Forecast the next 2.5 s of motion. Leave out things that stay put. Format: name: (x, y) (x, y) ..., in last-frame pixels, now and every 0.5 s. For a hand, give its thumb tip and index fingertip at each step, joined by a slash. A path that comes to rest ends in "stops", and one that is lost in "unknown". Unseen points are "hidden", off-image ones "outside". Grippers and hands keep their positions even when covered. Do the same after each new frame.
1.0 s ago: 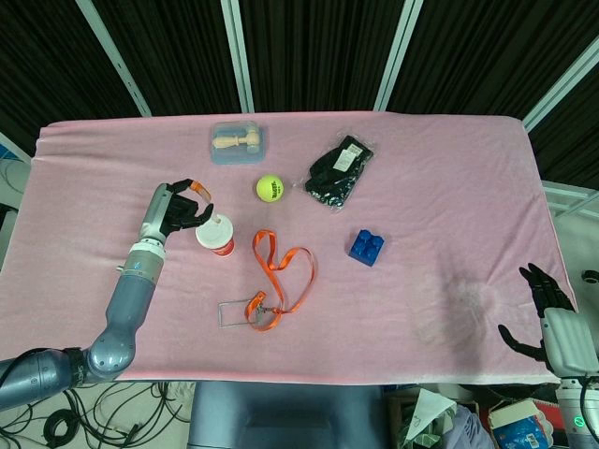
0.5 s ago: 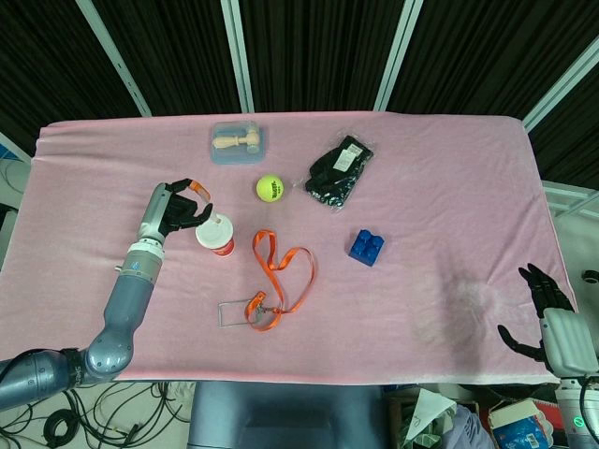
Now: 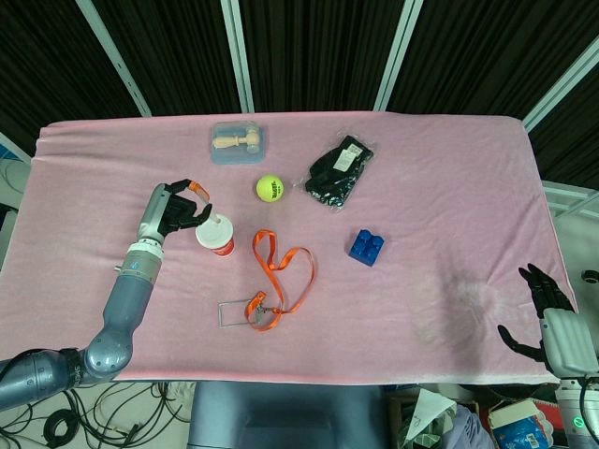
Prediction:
left robot hand: (210, 204)/(208, 199) (212, 205)/(210, 199) (212, 208)/(210, 197) (214, 214)/(209, 193) (172, 247)/(162, 184) (103, 301)/(91, 233)

